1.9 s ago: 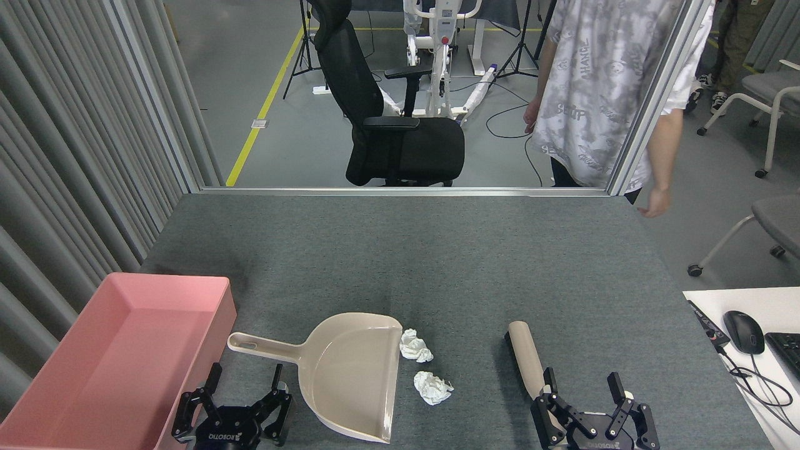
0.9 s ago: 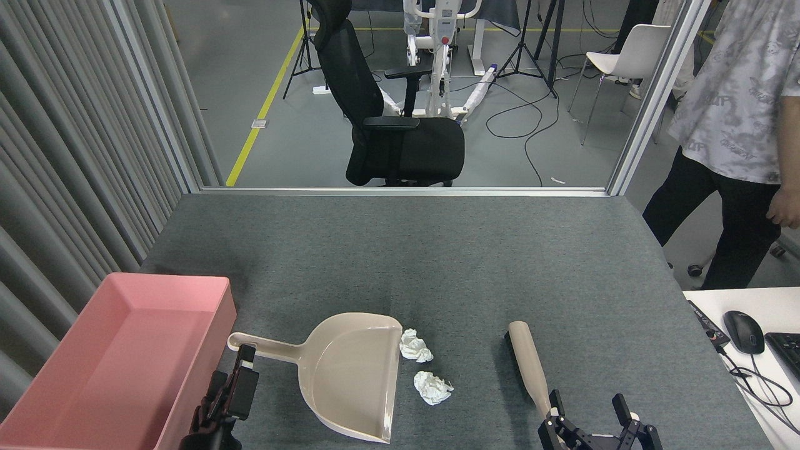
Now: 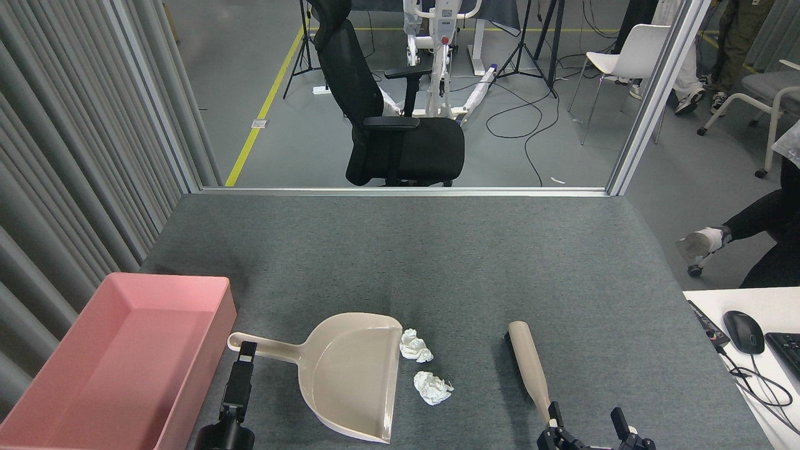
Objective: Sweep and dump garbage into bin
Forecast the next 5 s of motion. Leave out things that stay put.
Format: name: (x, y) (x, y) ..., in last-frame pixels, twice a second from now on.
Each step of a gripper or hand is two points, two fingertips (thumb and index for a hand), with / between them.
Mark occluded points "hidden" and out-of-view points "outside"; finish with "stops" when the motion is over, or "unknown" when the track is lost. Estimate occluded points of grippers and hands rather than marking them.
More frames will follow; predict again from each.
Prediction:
robot's left gripper: (244, 370)/(247, 344) (242, 367)/(245, 341) (244, 352)/(247, 325) (244, 352)/(248, 325) (244, 351)/(248, 324) (244, 353)/(248, 326) (246, 355)/(250, 329) (245, 356)/(249, 329) (247, 358)/(252, 331) (249, 347)/(255, 320) (252, 333)/(255, 320)
robot's right gripper: (614, 407)/(557, 402) (589, 418)/(534, 413) (587, 424)/(532, 419) (577, 429)/(523, 424) (586, 429)/(530, 425) outside/(534, 444) (584, 437)/(531, 430) (577, 428)/(535, 423) (573, 427)/(541, 423) stops

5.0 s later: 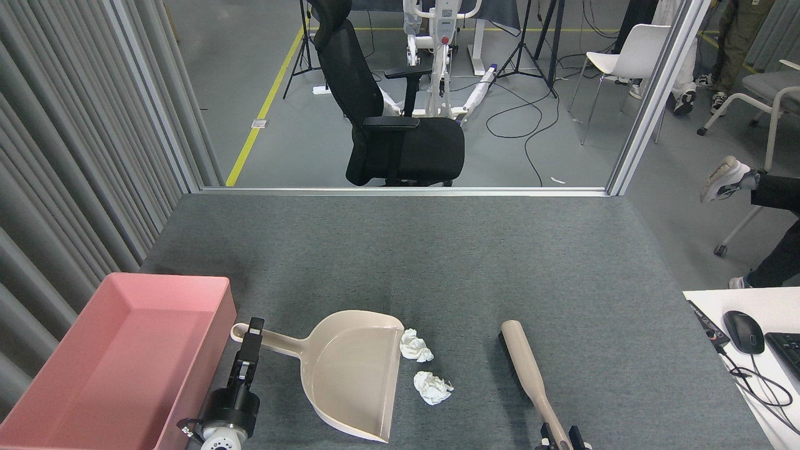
beige dustpan: (344, 369) (345, 367) (346, 366) (346, 366) (346, 366) (346, 369) (352, 372) (371, 379) stops
beige hand brush: (528, 380) (528, 380) (532, 380) (522, 382) (474, 387) (425, 372) (391, 368) (386, 355) (473, 345) (557, 357) (638, 394)
crumpled white paper ball: (415, 346) (415, 346) (416, 346) (416, 346) (416, 346) (385, 337) (354, 341) (365, 347) (380, 347) (385, 347) (376, 346)
crumpled white paper ball: (432, 387) (432, 387) (432, 387) (432, 387) (430, 386) (388, 383) (365, 382) (371, 382) stops
robot's left gripper: (252, 334)/(255, 320) (257, 324)/(259, 321) (260, 323)/(261, 321) (261, 324)/(263, 322) (261, 324)/(263, 322) (261, 332)/(262, 330) (271, 335)/(273, 332) (287, 344)/(289, 341) stops
robot's right gripper: (576, 428)/(545, 425) (575, 428)/(546, 425) (557, 425)/(551, 425) (544, 430)/(544, 430) (492, 435)/(492, 435) (447, 410)/(447, 410) (409, 408)/(409, 408) (403, 395)/(403, 395) (494, 379)/(494, 379) (610, 392)/(558, 388) (627, 412)/(574, 406)

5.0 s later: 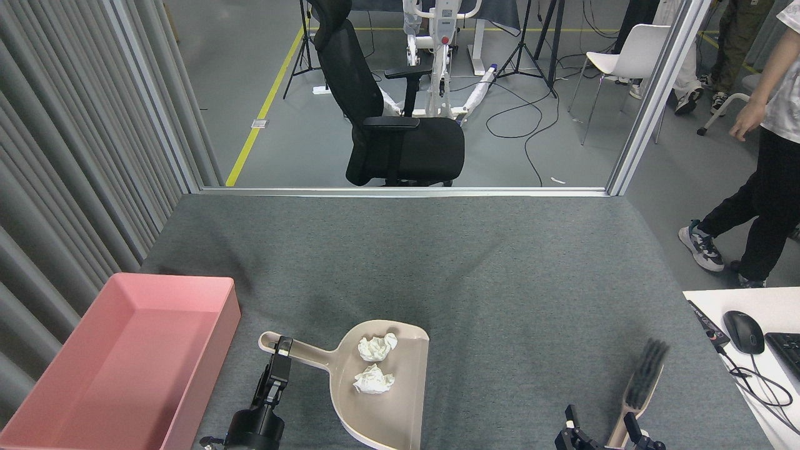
beige dustpan: (370, 378) (357, 365) (338, 347) (267, 322) (165, 297) (67, 279) (34, 276) (48, 272) (145, 265) (334, 297) (393, 323)
beige hand brush: (638, 394) (658, 408) (666, 414) stops
crumpled white paper ball: (376, 346) (365, 331) (348, 311) (282, 288) (194, 267) (144, 279) (185, 339) (179, 342) stops
crumpled white paper ball: (372, 380) (360, 365) (342, 345) (273, 324) (178, 301) (92, 292) (83, 318) (147, 397) (138, 425) stops
hand on the left: outside outside (624, 110)/(615, 116) (630, 108)/(623, 115) (638, 108)/(631, 114) outside outside outside outside outside outside
hand on the right: (730, 132)/(738, 141) (695, 122)/(699, 131) (720, 130)/(717, 140) (737, 144)/(735, 154) (745, 153)/(746, 162) (726, 122)/(729, 132) (774, 124)/(778, 132) outside outside outside (704, 129)/(706, 139)
robot's left gripper: (284, 342)/(284, 341) (268, 328)/(268, 328) (249, 307)/(249, 307) (175, 286)/(175, 286) (46, 256)/(46, 256) outside outside outside (46, 218)/(46, 216) (253, 251)/(253, 249) (319, 273)/(319, 272)
robot's right gripper: (627, 412)/(574, 406) (633, 414)/(579, 407) (634, 418)/(579, 411) (632, 420)/(578, 413) (625, 424)/(572, 416) (626, 423)/(572, 415) (628, 426)/(574, 418) (630, 430)/(576, 421) (632, 437)/(578, 428) (645, 444)/(589, 434) (646, 446)/(591, 436)

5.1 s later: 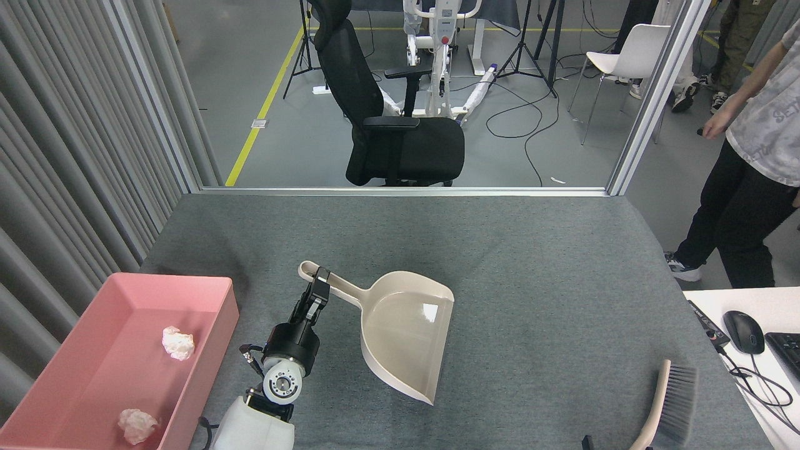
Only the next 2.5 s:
beige dustpan: (399, 329) (406, 341) stops
hand on the left: outside outside (606, 113)/(598, 117) (614, 115)/(608, 120) (613, 121)/(606, 125) (625, 125)/(619, 129)
hand on the right: (704, 129)/(706, 139) (712, 182)/(716, 191) (646, 160)/(647, 169) (684, 168)/(684, 177) (690, 166)/(690, 176) (693, 165)/(692, 175)
robot's left gripper: (319, 274)/(320, 273) (314, 297)/(327, 270) (330, 314)/(351, 292) (251, 310)/(281, 303) (208, 300)/(251, 310) (179, 323)/(235, 335)
robot's right gripper: (646, 447)/(591, 437) (646, 445)/(591, 435) (647, 445)/(592, 435) (642, 441)/(587, 432) (662, 392)/(606, 386) (637, 352)/(583, 350)

